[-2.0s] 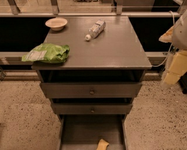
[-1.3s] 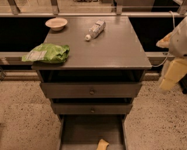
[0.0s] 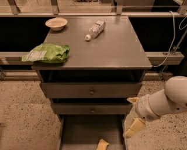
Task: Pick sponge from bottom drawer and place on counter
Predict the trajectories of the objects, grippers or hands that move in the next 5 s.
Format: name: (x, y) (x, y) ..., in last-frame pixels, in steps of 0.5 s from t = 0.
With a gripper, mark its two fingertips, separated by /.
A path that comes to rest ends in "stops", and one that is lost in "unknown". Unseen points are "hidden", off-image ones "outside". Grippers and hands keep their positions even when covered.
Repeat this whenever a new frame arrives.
robot gripper: (127, 99)/(125, 136) (119, 103)/(114, 137) (117, 113)/(110, 143) (115, 119)/(108, 147) (112, 119)/(107, 147) (109, 120)/(105, 147) (107, 121)/(105, 148) (105, 122)/(104, 149) (104, 125)/(105, 149) (103, 127)/(107, 149) (102, 133)/(105, 149)

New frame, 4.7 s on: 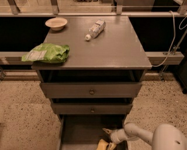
yellow sponge: (102, 146) (101, 146) (100, 145) (100, 145) (100, 143) (103, 140) (110, 134) (111, 117) (117, 90) (121, 68) (120, 54)
robot gripper: (103, 129)/(107, 149) (102, 135)/(104, 149) (101, 137)/(103, 149) (101, 137)/(103, 149) (101, 134)/(103, 148) (105, 129)/(107, 145) (114, 122)/(114, 140) (117, 105)/(115, 123) (124, 79)/(121, 97) (130, 59)/(124, 75) (129, 47)/(121, 61)

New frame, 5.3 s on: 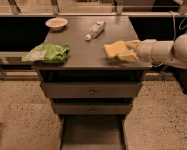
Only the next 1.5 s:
yellow sponge: (116, 50) (112, 49) (110, 53) (111, 53)
robot gripper: (125, 43)/(117, 56) (121, 43)/(113, 55) (120, 44)/(112, 59) (124, 39)/(114, 59)

